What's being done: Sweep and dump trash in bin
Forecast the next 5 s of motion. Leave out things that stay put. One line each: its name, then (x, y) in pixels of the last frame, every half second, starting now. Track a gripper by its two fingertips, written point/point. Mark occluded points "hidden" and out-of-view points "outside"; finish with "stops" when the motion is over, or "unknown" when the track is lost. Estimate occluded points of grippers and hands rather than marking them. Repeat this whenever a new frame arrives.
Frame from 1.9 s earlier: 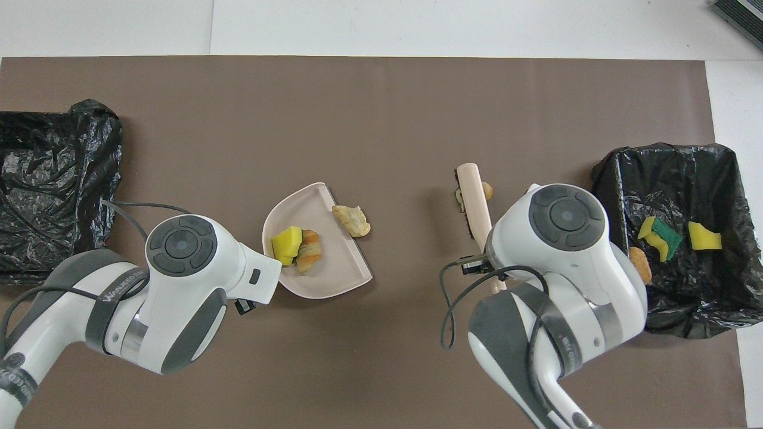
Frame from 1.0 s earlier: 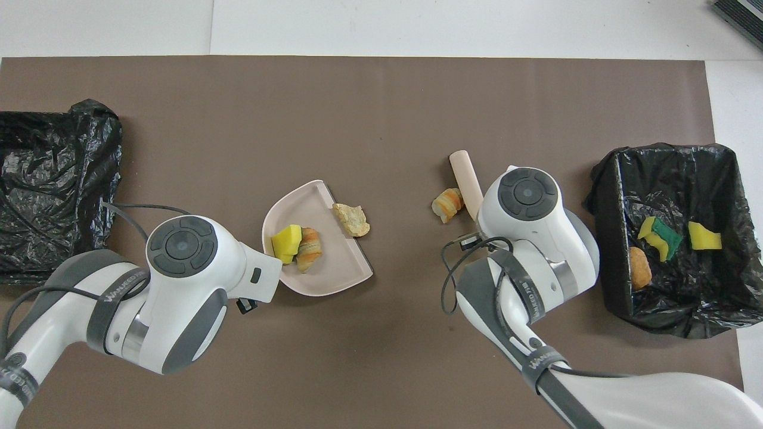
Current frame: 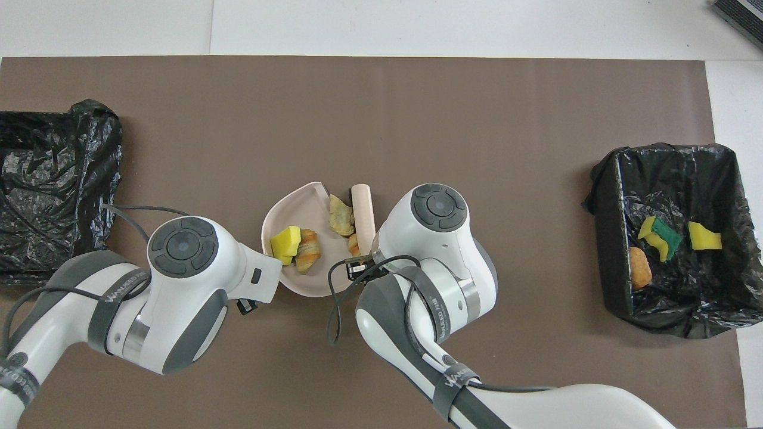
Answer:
pale pink dustpan: (309, 244) (308, 244) (298, 235) (254, 198) (200, 185) (85, 183) (22, 185) (0, 193) (0, 202) (0, 205) hidden
beige hand brush: (370, 255) (337, 275) (371, 279) (368, 327) (346, 342) (331, 353) stops
yellow sponge piece: (285, 243) (281, 242) (273, 234) (228, 199) (175, 185) (72, 179) hidden hidden hidden hidden (43, 176)
striped croissant: (308, 250) (297, 254) (291, 246) (251, 209) (198, 197) (93, 195) hidden hidden hidden hidden (31, 209)
striped croissant: (356, 248) (312, 273) (324, 259) (289, 217) (239, 209) (128, 215) (50, 224) (8, 233) (4, 241) (14, 241) (57, 226)
pale bread piece: (341, 216) (313, 223) (323, 226) (280, 183) (233, 171) (128, 173) (53, 183) (10, 192) (25, 210) (40, 223) (39, 248)
robot's left gripper: (244, 287)/(237, 274) (242, 286)/(234, 273) (226, 275)/(217, 262) (194, 252)/(183, 240) (107, 243)/(97, 228) outside outside outside outside outside outside
robot's right gripper: (348, 294)/(336, 294) (350, 304)/(338, 304) (399, 319)/(386, 319) (378, 362)/(363, 362) (346, 377)/(333, 377) (340, 382)/(328, 383) (367, 363)/(320, 366) (442, 306)/(387, 319) (557, 238)/(504, 260) (632, 209)/(577, 230) (671, 199)/(610, 212)

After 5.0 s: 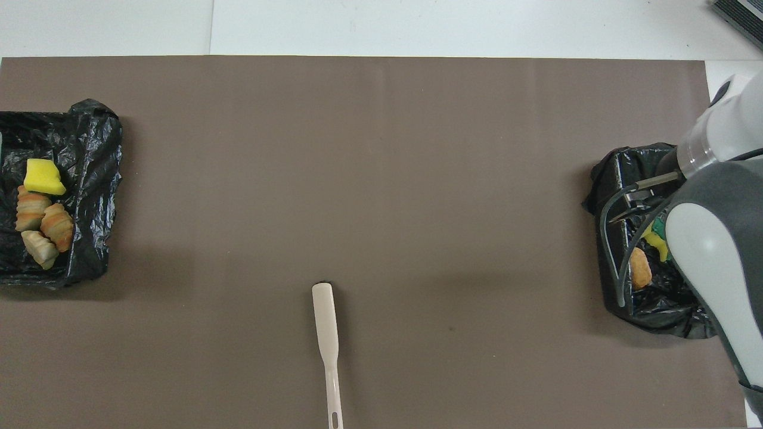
pale pink dustpan: hidden (0, 155) (29, 146) (149, 150) (265, 150) (323, 156) (346, 168) (355, 170) stops
robot's left gripper: outside outside outside (94, 219)/(76, 210) (260, 217)/(242, 215) (323, 218)/(307, 217) (337, 226)/(322, 224) (350, 231)/(334, 229) (335, 215)/(293, 214) (255, 191)/(207, 195) (176, 200)/(121, 203)
robot's right gripper: (670, 200)/(610, 214) (701, 182)/(638, 189) (746, 190)/(678, 190) (746, 196)/(679, 195) (741, 196)/(675, 196) stops

